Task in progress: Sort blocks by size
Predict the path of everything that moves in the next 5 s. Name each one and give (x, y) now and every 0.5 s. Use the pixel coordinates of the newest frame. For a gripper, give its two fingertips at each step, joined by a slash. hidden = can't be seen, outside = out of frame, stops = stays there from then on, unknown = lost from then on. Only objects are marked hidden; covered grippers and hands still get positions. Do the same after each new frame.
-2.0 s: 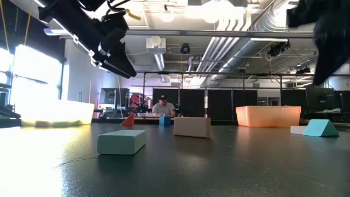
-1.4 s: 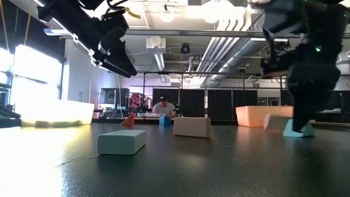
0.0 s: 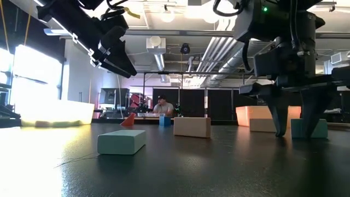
teal triangular block: (309, 129) (298, 99) hidden hidden hidden hidden hidden hidden hidden hidden hidden
left gripper: (130, 78)/(137, 74) (130, 78)/(137, 74) (130, 78)/(137, 74) (130, 77)/(137, 74) (132, 79)/(139, 76) (135, 82)/(144, 81) (107, 117)/(121, 118) outside outside outside outside
right gripper: (306, 138)/(279, 136) (285, 99)/(275, 97) (272, 95)/(267, 93) (262, 99)/(258, 97) (247, 94)/(244, 92) (225, 74)/(222, 71) (213, 71)/(207, 64) (186, 72)/(182, 68) (177, 70)/(172, 65) stops

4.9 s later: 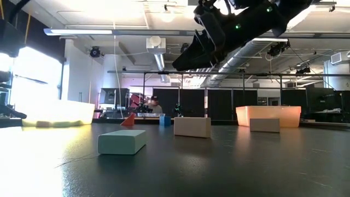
tan rectangular block: (265, 125) (265, 125) (265, 125) (265, 125) (265, 125) (265, 125) (265, 125) (265, 125) (265, 125) (264, 125) (252, 106)
olive green cube: hidden (85, 125) (107, 125) (113, 125) stops
left gripper: outside (57, 133)/(66, 125) (95, 131)/(99, 128) (111, 126)/(115, 124) (123, 121)/(126, 118) (134, 115)/(138, 113) (142, 110)/(145, 107) (146, 104)/(149, 101) (146, 108)/(149, 104) stops
right gripper: (178, 71)/(173, 65) (183, 73)/(178, 65) (189, 79)/(183, 72) (190, 81)/(184, 73) (190, 81)/(184, 74) (190, 81)/(184, 74) (190, 81)/(184, 73) (189, 80)/(183, 72) (204, 89)/(200, 82) (253, 123)/(254, 120) (250, 114)/(249, 110)

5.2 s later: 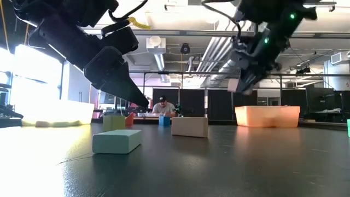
tan rectangular block: (241, 86) (218, 69) (200, 58) (194, 56) (197, 54) (195, 60) (178, 72) hidden hidden hidden hidden
left gripper: (146, 107)/(149, 103) (148, 83)/(150, 79) (161, 57)/(163, 49) (185, 48)/(186, 31) (196, 62)/(195, 43) (197, 67)/(198, 53) (155, 82)/(156, 67) (79, 85)/(88, 64) (102, 77)/(107, 65) (124, 70)/(127, 66) (140, 86)/(143, 83)
right gripper: (239, 94)/(238, 89) (215, 70)/(219, 73) (196, 56)/(205, 65) (190, 54)/(201, 66) (194, 52)/(204, 65) (196, 56)/(203, 69) (192, 65)/(191, 78) (188, 75)/(190, 86) (192, 65)/(190, 77) (195, 55)/(190, 68) (272, 82)/(269, 85)

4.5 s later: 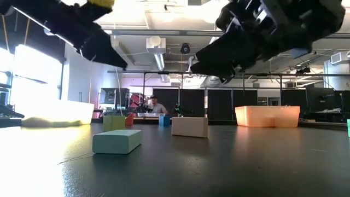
tan rectangular block: (190, 127) (190, 127) (190, 127) (190, 127) (190, 127) (190, 127) (190, 127) (190, 127) (190, 127) (188, 107) (176, 81)
left gripper: (124, 70)/(127, 66) (140, 86)/(143, 83) (156, 102)/(159, 100) (158, 99)/(160, 94) (161, 96)/(161, 87) (161, 96)/(161, 87) (147, 90)/(152, 83) (131, 94)/(138, 88) (128, 97)/(134, 91) (143, 73)/(148, 67) (158, 67)/(163, 53)
right gripper: (195, 55)/(190, 68) (272, 82)/(269, 85) (349, 109)/(347, 101) outside outside outside outside (211, 81)/(207, 68) (192, 127)/(192, 122) (195, 113)/(197, 110) (183, 84)/(186, 87)

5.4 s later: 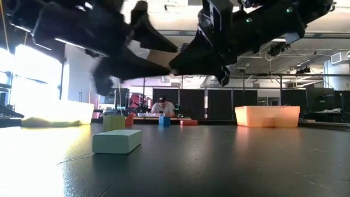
tan rectangular block: (164, 62) (160, 61) (156, 59) hidden hidden hidden hidden hidden hidden hidden hidden
left gripper: (170, 72)/(177, 50) (173, 76)/(170, 54) (170, 75)/(159, 54) (100, 81)/(106, 71) (78, 93)/(94, 77) (92, 87)/(98, 86) (106, 77)/(109, 73) (120, 68)/(119, 60) (122, 68)/(120, 59) (72, 67)/(73, 61) outside
right gripper: (169, 65)/(174, 74) (174, 72)/(175, 74) (181, 80)/(176, 73) (191, 98)/(184, 90) (191, 98)/(184, 90) (187, 98)/(180, 91) (164, 101)/(153, 95) (142, 104)/(127, 100) (133, 98)/(117, 92) (136, 89)/(120, 83) (140, 84)/(126, 77)

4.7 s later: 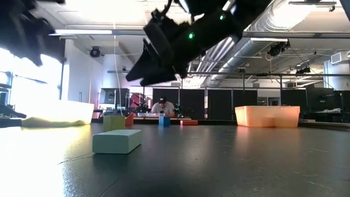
teal triangular block: hidden hidden hidden hidden hidden (163, 63) (163, 65) (206, 79) (252, 100) (252, 99) hidden
left gripper: (39, 66)/(43, 62) outside outside outside outside (163, 72)/(166, 69) (164, 72)/(167, 69) (149, 89)/(152, 84) (142, 97)/(145, 95) stops
right gripper: (142, 85)/(126, 79) (140, 83)/(126, 76) (138, 80)/(126, 73) (136, 78)/(125, 70) (157, 58)/(149, 50) (166, 55)/(163, 49) (161, 59)/(158, 56) (205, 77)/(203, 75) (248, 99)/(246, 96) (249, 100)/(246, 98) (259, 107)/(253, 107)

